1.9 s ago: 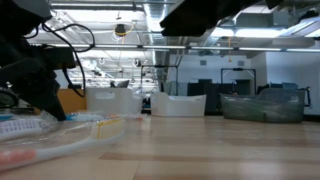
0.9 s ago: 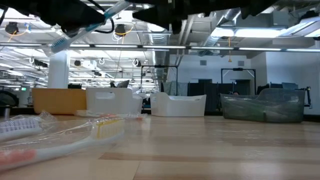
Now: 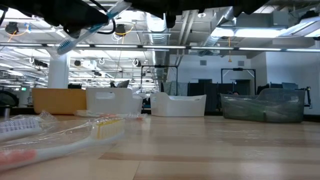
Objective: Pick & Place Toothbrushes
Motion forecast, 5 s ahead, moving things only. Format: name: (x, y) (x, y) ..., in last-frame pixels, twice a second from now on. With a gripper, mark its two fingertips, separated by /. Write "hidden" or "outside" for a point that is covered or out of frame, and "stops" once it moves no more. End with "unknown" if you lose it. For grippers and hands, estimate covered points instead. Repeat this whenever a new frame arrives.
blue wrapped toothbrush: (93, 27) (120, 32) (148, 37) (171, 40) (190, 40) (187, 66) (187, 83) (185, 84) (186, 89) (187, 95) (188, 97)
robot's left gripper: (109, 21)/(109, 21) (109, 22)/(107, 18) (109, 24)/(103, 13) (105, 22)/(97, 10) (105, 24)/(97, 13) (100, 40)/(92, 32) (99, 43)/(91, 36) (99, 44)/(90, 37) (98, 44)/(90, 37) (98, 46)/(90, 39) (98, 47)/(89, 40)
robot's right gripper: outside outside/(125, 1) (147, 19)/(147, 20) (186, 9)/(186, 9) (188, 22)/(188, 22) (178, 52)/(178, 51) (175, 67)/(175, 67) (173, 69)/(174, 69) (174, 73)/(174, 73) (176, 88)/(176, 87) (173, 89)/(175, 86)

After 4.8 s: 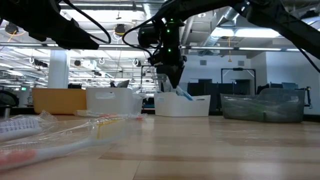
robot's left gripper: (98, 46)/(89, 40) (97, 47)/(89, 41) (97, 48)/(89, 42) (94, 56)/(86, 51) (85, 53)/(73, 47) (84, 47)/(72, 39) (82, 49)/(70, 42) stops
robot's right gripper: (174, 88)/(176, 86) (169, 86)/(173, 81) (173, 50)/(177, 48) (160, 12)/(160, 17) (131, 67)/(133, 65) (131, 85)/(134, 82) (132, 110)/(136, 104) (134, 119)/(139, 113) (137, 128)/(140, 126) (140, 129)/(140, 129) (141, 123)/(141, 123)

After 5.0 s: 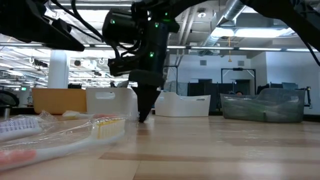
orange and white wrapped toothbrush: (106, 117) (131, 72) (151, 37) hidden hidden hidden hidden hidden hidden hidden (131, 16)
robot's left gripper: (83, 48)/(71, 43) (86, 45)/(74, 44) (91, 32)/(82, 30) outside outside outside outside outside outside outside outside
robot's right gripper: (141, 123)/(141, 123) (153, 106)/(153, 105) (189, 36)/(189, 36) outside outside outside outside outside outside outside outside

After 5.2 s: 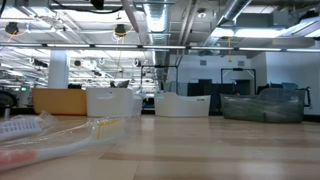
orange and white wrapped toothbrush: (131, 16) (118, 21) (93, 41) (78, 58) (71, 69) (70, 75) (70, 77) (72, 92) (73, 97) stops
robot's left gripper: outside outside (98, 47)/(99, 47) (82, 61)/(82, 61) (74, 74)/(74, 74) (72, 82)/(72, 82) (73, 82)/(73, 82) (74, 81)/(73, 83) (74, 80)/(73, 83) (75, 72)/(75, 75) (78, 67)/(79, 69)
robot's right gripper: outside outside (185, 5)/outside (188, 24)/(199, 13) (190, 25)/(200, 15) (190, 25)/(200, 15) (190, 26)/(200, 15) (190, 27)/(200, 16) (199, 31)/(209, 22) (234, 18)/(241, 20) (290, 39)/(299, 40)

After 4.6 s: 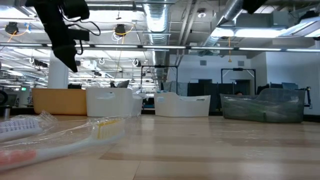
purple and white wrapped toothbrush: hidden hidden hidden hidden hidden hidden hidden hidden hidden (316, 122) (306, 124)
robot's right gripper: (242, 11)/(246, 14) (294, 42)/(304, 42) outside outside outside outside outside outside outside outside outside

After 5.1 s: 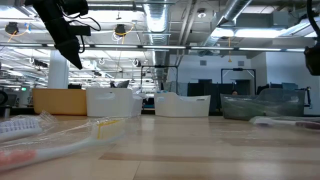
purple and white wrapped toothbrush: (304, 124) (278, 125) (242, 119) (212, 91) (200, 32) (178, 1) (161, 1) (156, 2) (151, 5) (151, 4) (149, 19)
robot's left gripper: (80, 67)/(81, 69) (85, 67)/(85, 67) (85, 67)/(85, 67) (86, 67)/(86, 67) (107, 50)/(102, 42) outside outside outside outside outside outside
robot's right gripper: outside (305, 126)/(305, 126) (256, 127)/(256, 127) (237, 102)/(237, 102) (195, 23)/(195, 23) outside outside outside outside outside/(151, 2) (188, 11)/(186, 13)

